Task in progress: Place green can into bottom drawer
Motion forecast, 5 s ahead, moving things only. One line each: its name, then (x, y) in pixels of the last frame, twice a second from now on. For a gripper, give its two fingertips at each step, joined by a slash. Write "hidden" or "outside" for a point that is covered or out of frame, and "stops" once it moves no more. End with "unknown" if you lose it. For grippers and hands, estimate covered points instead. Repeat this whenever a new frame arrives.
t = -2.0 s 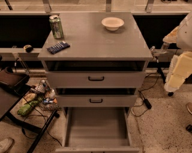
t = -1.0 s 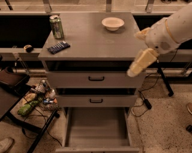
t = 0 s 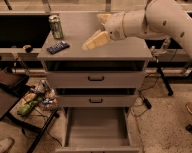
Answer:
green can: (56, 27) (56, 27) (56, 27) (56, 27) (56, 27) (56, 27) (56, 27) (50, 28) (50, 28) (50, 27) hidden
robot gripper: (84, 48)/(98, 16) (83, 45)/(97, 15) (78, 38)/(92, 12) (66, 34)/(84, 14) (58, 32)/(78, 16) (51, 30)/(70, 17) (43, 28)/(59, 17) (42, 30)/(50, 23) (43, 30)/(50, 23) (43, 29)/(51, 23) outside

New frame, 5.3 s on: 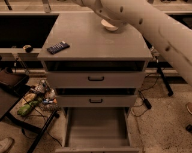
green can: hidden (46, 16) (61, 52) (83, 81) (92, 88) (90, 90) (91, 94) (92, 100) (94, 107) (95, 112) (95, 113)
robot gripper: outside (31, 16)/(42, 11) (49, 53)/(62, 46) (74, 82)/(85, 76) (84, 90)/(93, 83) (83, 91)/(91, 85) (83, 96)/(92, 88) (86, 103)/(94, 94) (88, 110)/(95, 102) (90, 115)/(96, 107) (90, 115)/(97, 108)

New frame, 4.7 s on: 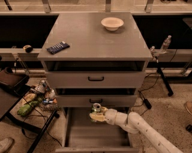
green can: (95, 113) (94, 114) (90, 118) (86, 121) (87, 122) (87, 123) (87, 123) (86, 124) stops
robot gripper: (90, 115)/(97, 108) (89, 116)/(96, 109) (85, 121)/(92, 113) (83, 125)/(88, 116) (83, 126)/(88, 117) (83, 126)/(88, 118) (83, 126)/(88, 118) (82, 129)/(89, 116) (84, 132)/(90, 114) (92, 134)/(100, 113) (116, 134)/(125, 113)

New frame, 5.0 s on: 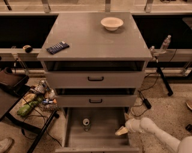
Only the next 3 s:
robot gripper: (116, 134)/(125, 113) (123, 129)/(133, 108) (124, 123)/(134, 104) (127, 121)/(136, 105) (135, 125)/(144, 111) (143, 128)/(151, 117) (154, 137)/(159, 127)

